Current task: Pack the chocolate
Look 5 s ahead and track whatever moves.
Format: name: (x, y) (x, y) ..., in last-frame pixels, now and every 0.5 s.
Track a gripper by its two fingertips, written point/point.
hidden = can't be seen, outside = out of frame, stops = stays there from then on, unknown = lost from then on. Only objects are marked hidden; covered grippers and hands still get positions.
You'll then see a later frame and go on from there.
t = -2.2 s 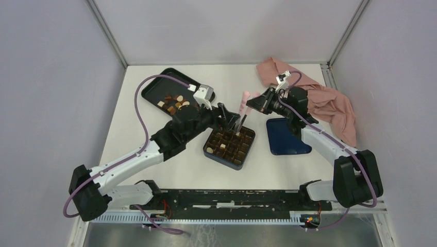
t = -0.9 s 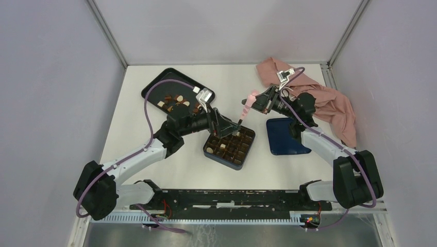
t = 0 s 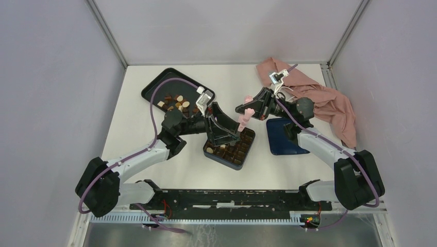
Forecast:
pink-tipped tongs: (243, 121) (243, 123) (242, 123) (242, 123) (242, 123) (243, 123) (244, 122) (243, 120) (241, 118) (242, 116) (235, 112)
robot's left gripper: (241, 126)/(240, 137) (244, 128)/(242, 141) (251, 130)/(248, 142) (246, 127)/(246, 140) (248, 128)/(247, 142) (248, 128)/(248, 139) (250, 128)/(249, 139) (251, 129)/(250, 136) (247, 127)/(246, 134) (247, 125)/(246, 131) (241, 122)/(241, 126)

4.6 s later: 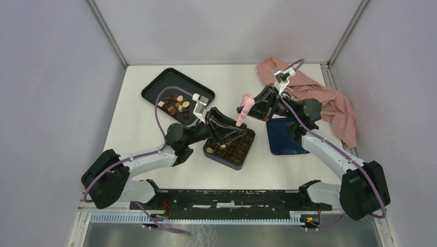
pink-tipped tongs: (242, 116) (232, 111) (212, 103) hidden hidden hidden hidden hidden (183, 117) stops
square chocolate box with compartments: (229, 144) (229, 144) (229, 144) (229, 144) (229, 144) (229, 144) (229, 144) (229, 144) (230, 143) (231, 140) (235, 131)
robot's left gripper: (246, 125)/(246, 130) (238, 120)/(238, 124) (220, 112)/(224, 113) (188, 117)/(194, 116) (180, 123)/(186, 122) (181, 124)/(188, 123) (183, 128)/(188, 128) (182, 128)/(187, 127) (182, 126)/(187, 126) stops
robot's right gripper: (238, 108)/(238, 107) (239, 111)/(239, 105) (246, 113)/(247, 105) (247, 119)/(249, 111) (246, 120)/(248, 113) (247, 124)/(248, 110) (242, 138)/(238, 123) (240, 134)/(238, 124) (242, 129)/(242, 122) (242, 124)/(242, 124) (243, 110)/(243, 110)

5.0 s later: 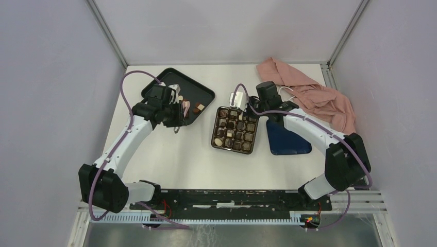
square chocolate box with compartments: (235, 130) (234, 135) (232, 139) stops
robot's right gripper: (243, 110)/(243, 110) (243, 112)/(243, 112) (243, 121)/(243, 121) (242, 123)/(243, 118) (241, 118)/(243, 111) stops

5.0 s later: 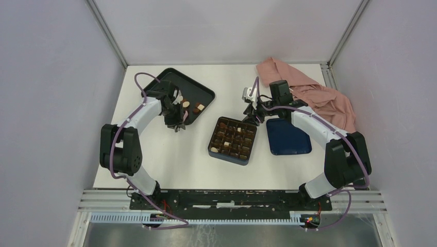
pink-tipped tongs: (182, 121) (181, 119) (180, 118) (180, 118) (181, 118) (181, 119) (182, 121) (182, 120) (184, 117) (207, 123) (228, 130)
dark brown chocolate piece: hidden hidden (186, 115) (186, 115) (186, 115) (186, 115) (186, 115) (186, 114) (189, 109) (216, 112) (238, 119)
robot's left gripper: (180, 129)/(185, 128) (180, 124)/(184, 124) (178, 126)/(182, 126) (178, 126)/(182, 125) (176, 126)/(182, 125) (176, 127)/(182, 126) (178, 128)/(183, 127) (178, 127)/(183, 126) (179, 123)/(183, 122) (199, 125)/(203, 125) (227, 139)/(231, 140)
robot's right gripper: (242, 121)/(244, 113) (243, 122)/(244, 114) (243, 122)/(244, 114) (242, 122)/(244, 114) (242, 122)/(244, 114) (242, 122)/(244, 114) (242, 122)/(244, 114) (242, 122)/(244, 114) (242, 122)/(244, 114) (254, 117)/(256, 109) (260, 114)/(262, 106)

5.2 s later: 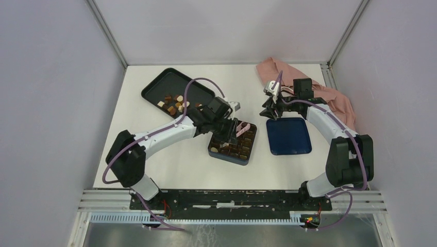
pink-tipped tongs: (236, 135) (241, 136) (241, 137) (242, 137) (223, 129) (200, 119) (179, 109) stops
robot's left gripper: (232, 142)/(237, 143) (237, 142)/(241, 144) (237, 143)/(241, 145) (236, 143)/(242, 145) (236, 136)/(241, 137) (192, 115)/(198, 114) (175, 118)/(181, 117) stops
robot's right gripper: (260, 114)/(262, 106) (260, 114)/(263, 106) (260, 113)/(263, 106) (260, 114)/(263, 106) (260, 113)/(262, 106) (259, 114)/(261, 106) (252, 118)/(254, 110) stops

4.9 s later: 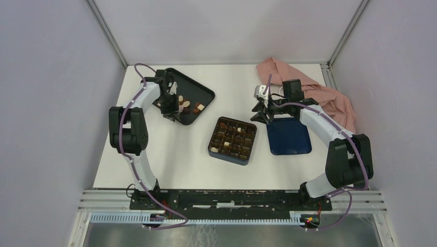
pink-tipped tongs: (178, 112) (177, 111) (177, 112) (198, 121) (227, 139) (240, 144) (239, 144) (227, 133) (211, 117) (195, 111) (179, 109)
white chocolate piece: (180, 108) (181, 106) (181, 103) (208, 108) (239, 129) (250, 136) (247, 137) stops
robot's left gripper: (176, 120)/(180, 120) (176, 119)/(180, 118) (175, 120)/(179, 119) (200, 129)/(203, 129) (226, 147)/(230, 148) (236, 151)/(240, 152) (234, 151)/(238, 152) (234, 150)/(239, 152) (219, 130)/(223, 130) (177, 121)/(183, 120) (172, 117)/(177, 116)

